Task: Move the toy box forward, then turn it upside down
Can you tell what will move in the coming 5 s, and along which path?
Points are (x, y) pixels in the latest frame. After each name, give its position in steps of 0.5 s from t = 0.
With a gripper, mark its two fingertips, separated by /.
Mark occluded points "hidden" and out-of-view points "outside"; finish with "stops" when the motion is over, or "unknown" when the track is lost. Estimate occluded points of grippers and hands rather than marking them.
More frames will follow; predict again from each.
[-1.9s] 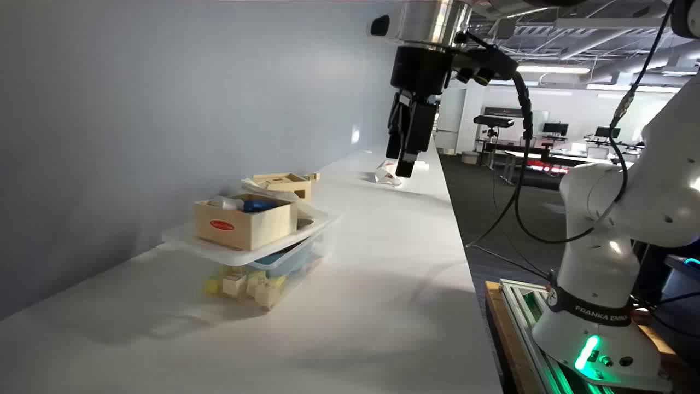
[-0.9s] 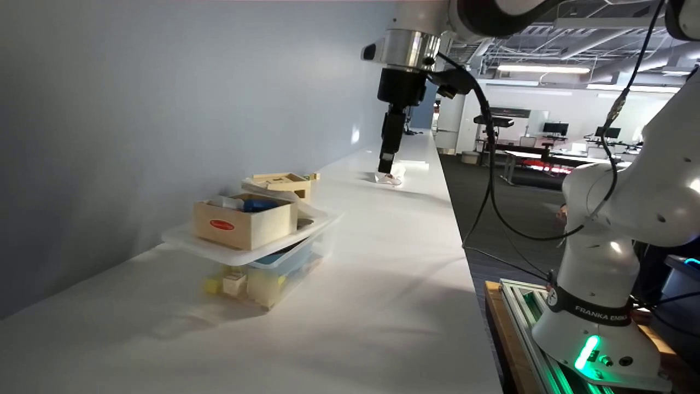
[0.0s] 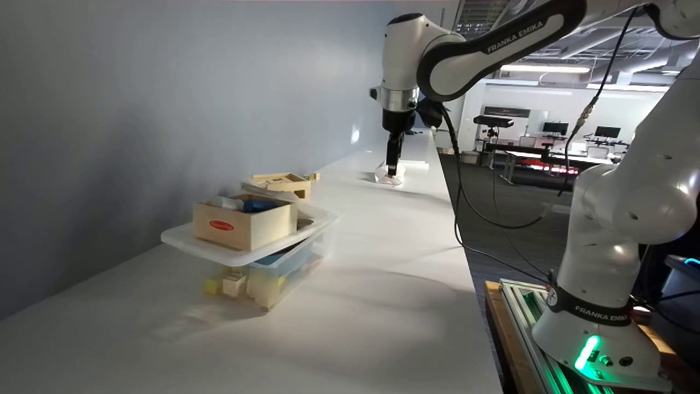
gripper: (396, 156)/(392, 173) (399, 156)/(392, 173) (383, 145)/(373, 160) (349, 147)/(344, 156) (329, 151)/(326, 156) (319, 152)/(320, 159) (305, 164)/(316, 172) (287, 168)/(297, 178) (286, 175)/(297, 184) (291, 186)/(300, 194) (295, 189)/(299, 193)

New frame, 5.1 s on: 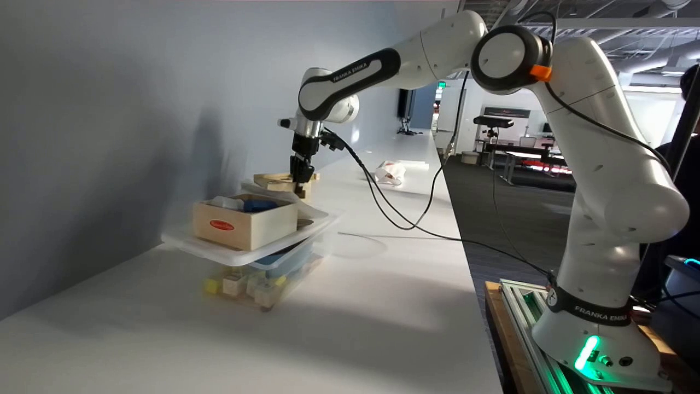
wooden shape-sorter toy box: (283, 198) (292, 197) (324, 189) (338, 191) (361, 198) (376, 198) (372, 200) stops
gripper: (296, 189)/(299, 192) (306, 189)/(311, 192) (339, 180)/(345, 183) (354, 184)/(361, 188) (391, 192)/(398, 195) (390, 190)/(396, 193) (366, 169)/(377, 173) (347, 151)/(354, 156) (342, 162)/(343, 169) (363, 169)/(358, 179) (372, 174)/(361, 185)

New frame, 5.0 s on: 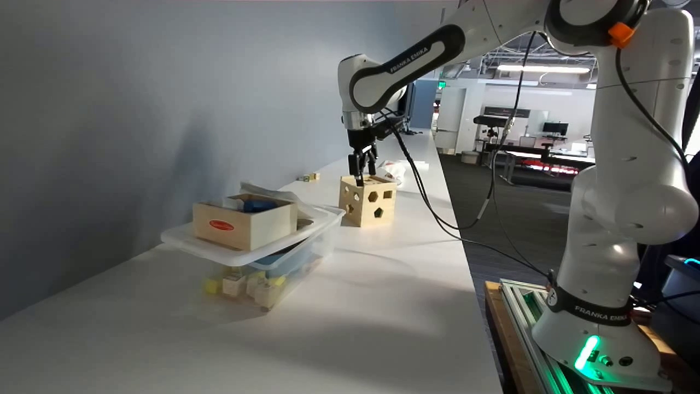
wooden shape-sorter toy box: (367, 201) (367, 201) (367, 201) (367, 201) (368, 201) (370, 200) (370, 200) (371, 200) (372, 200) (371, 195) (363, 182)
gripper: (372, 174)/(361, 185) (376, 167)/(364, 181) (371, 161)/(360, 180) (364, 169)/(353, 190) (369, 172)/(360, 195) (371, 173)/(364, 196) (370, 169)/(362, 192) (373, 173)/(366, 196) (380, 170)/(374, 194) (374, 175)/(370, 189) (371, 161)/(369, 165)

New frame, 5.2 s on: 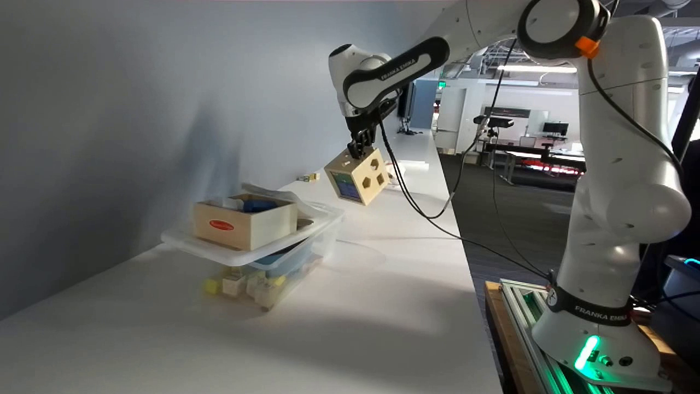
wooden shape-sorter toy box: (358, 175) (338, 182) (322, 189) (337, 191) (351, 193) (348, 197) (345, 202) stops
gripper: (369, 156)/(366, 159) (353, 169)/(350, 171) (338, 182)/(334, 182) (343, 189)/(340, 189) (366, 179)/(364, 180) (358, 179)/(356, 181) (357, 177)/(351, 181) (361, 164)/(352, 170) (358, 169)/(350, 174) (366, 174)/(358, 178) (367, 174)/(359, 179)

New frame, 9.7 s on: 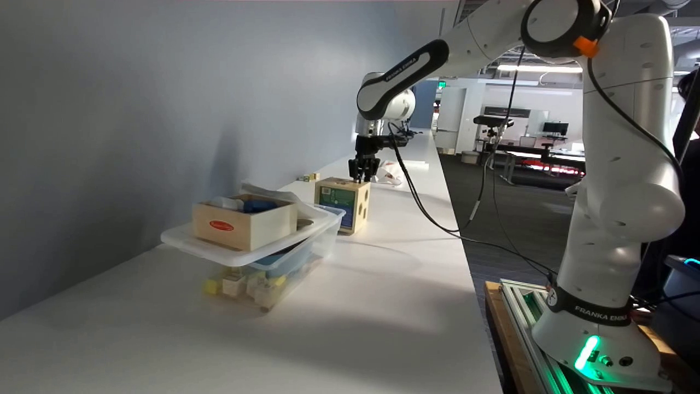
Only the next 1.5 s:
wooden shape-sorter toy box: (342, 205) (334, 203) (330, 201) (316, 198)
gripper: (366, 187)/(358, 189) (360, 184)/(351, 186) (358, 185)/(348, 186) (341, 179)/(328, 179)

